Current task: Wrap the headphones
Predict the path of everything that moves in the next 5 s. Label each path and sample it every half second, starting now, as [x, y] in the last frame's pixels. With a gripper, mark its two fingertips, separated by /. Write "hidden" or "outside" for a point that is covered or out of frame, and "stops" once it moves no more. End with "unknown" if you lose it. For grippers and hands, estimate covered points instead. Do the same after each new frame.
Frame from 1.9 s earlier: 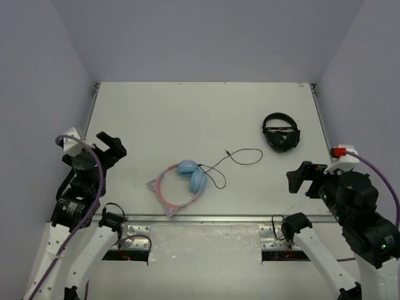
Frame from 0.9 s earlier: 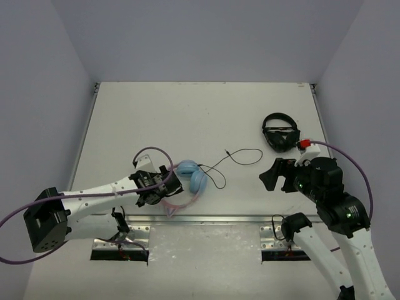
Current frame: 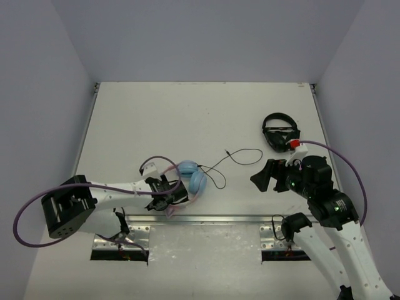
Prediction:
pink and blue cat-ear headphones with cable: [180, 186] [185, 182] [186, 157] [185, 133] [174, 114] [170, 95] [171, 66] [176, 53] [191, 105] [195, 123] [190, 118]
robot's left gripper: [153, 200]/[164, 195] [158, 196]/[159, 196] [153, 160]/[154, 160] [155, 138]/[156, 137] [139, 118]/[140, 118] [134, 101]/[135, 100] [125, 74]/[126, 73] [136, 60]/[137, 59] [167, 121]/[168, 121] [165, 123]/[166, 123] [155, 112]/[156, 112]
robot's right gripper: [252, 177]/[271, 175] [243, 176]/[258, 170] [222, 170]/[230, 161] [205, 152]/[209, 145] [201, 161]/[201, 152] [210, 187]/[211, 184] [225, 181]/[225, 181] [228, 186]/[234, 184] [224, 163]/[235, 151] [220, 160]/[225, 154] [219, 158]/[219, 158]

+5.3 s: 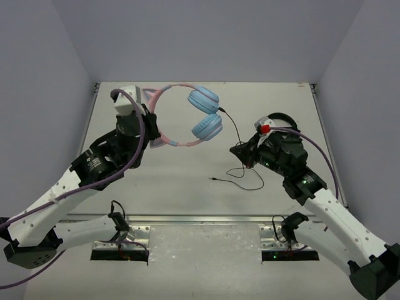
pink and blue cat-ear headphones with cable: [184, 115] [205, 155] [219, 180] [220, 181] [219, 175] [215, 146] [196, 80] [171, 50] [163, 55] [176, 97] [197, 140]
robot's left gripper: [152, 115]/[152, 115] [182, 135]/[183, 135] [205, 159]/[205, 159] [208, 160]/[208, 160] [202, 151]/[203, 152] [192, 131]/[193, 132] [159, 83]/[160, 83] [127, 51]/[128, 50] [125, 61]/[126, 60] [146, 98]/[146, 98] [174, 128]/[175, 128]
robot's right gripper: [230, 149]/[230, 149] [248, 129]/[248, 129] [237, 143]/[237, 143] [233, 146]/[233, 146] [223, 144]/[224, 143] [198, 148]/[201, 142] [173, 159]/[173, 158] [178, 184]/[178, 184] [191, 193]/[191, 193] [193, 173]/[193, 173] [219, 98]/[219, 98]

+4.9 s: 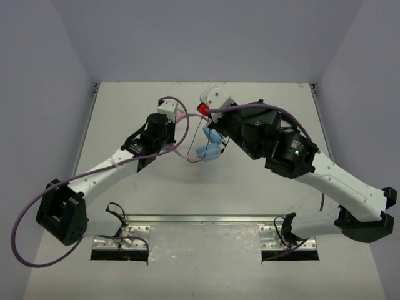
pink and blue cat-ear headphones with cable: [196, 137] [202, 152] [207, 153] [211, 156] [205, 165] [198, 151] [197, 98] [189, 72] [191, 82] [193, 108] [200, 144]
robot's left gripper: [171, 127]/[172, 127] [178, 136]/[179, 136] [179, 132]/[180, 132] [190, 148]/[191, 148] [178, 154]/[179, 154] [169, 140]/[170, 140] [166, 94]/[167, 94] [153, 77]/[155, 76] [147, 78]/[148, 77] [169, 120]/[170, 120] [183, 130]/[184, 131]
robot's right gripper: [212, 107]/[212, 107] [218, 85]/[218, 85] [218, 68]/[218, 68] [218, 69]/[218, 69] [242, 91]/[242, 91] [231, 105]/[231, 105] [187, 152]/[187, 152] [179, 177]/[179, 177] [187, 179]/[187, 179] [190, 167]/[190, 167] [213, 127]/[213, 127]

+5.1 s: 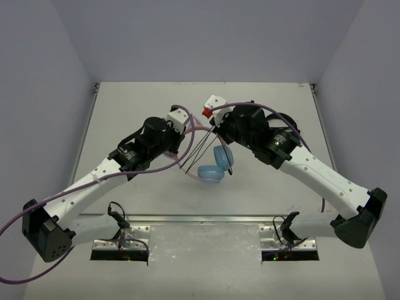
pink and blue cat-ear headphones with cable: [201, 153] [200, 149] [197, 146] [200, 145] [205, 142] [209, 131] [209, 131] [218, 135] [230, 136] [238, 138] [239, 139]
robot's left gripper: [183, 135]/[184, 136] [181, 131]/[182, 132] [174, 128]/[176, 129] [177, 128]/[179, 129] [182, 125]/[184, 126] [188, 107]/[190, 107] [197, 111]/[198, 112] [214, 116]/[215, 117] [225, 118]/[225, 119] [235, 113]/[238, 120] [218, 81]/[233, 93]
robot's right gripper: [216, 125]/[216, 124] [217, 120]/[218, 120] [217, 122]/[217, 122] [218, 121]/[219, 120] [227, 119]/[234, 112] [241, 125]/[259, 121] [268, 122]/[290, 127] [257, 154]/[277, 155] [252, 166]/[269, 165] stops

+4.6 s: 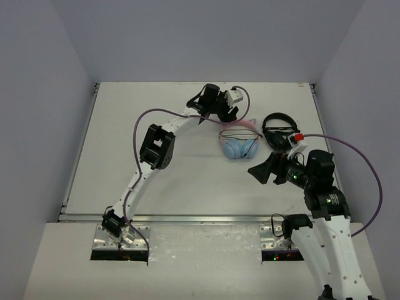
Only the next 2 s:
robot's left gripper: [232, 109]/[237, 118] [205, 71]/[224, 79] [113, 121]/[138, 111] [104, 149]/[129, 142] [106, 150]/[130, 143]
robot's right gripper: [249, 170]/[265, 167] [252, 166]/[270, 164] [266, 158]/[290, 157] [272, 165]/[297, 162] [269, 166]/[293, 163]

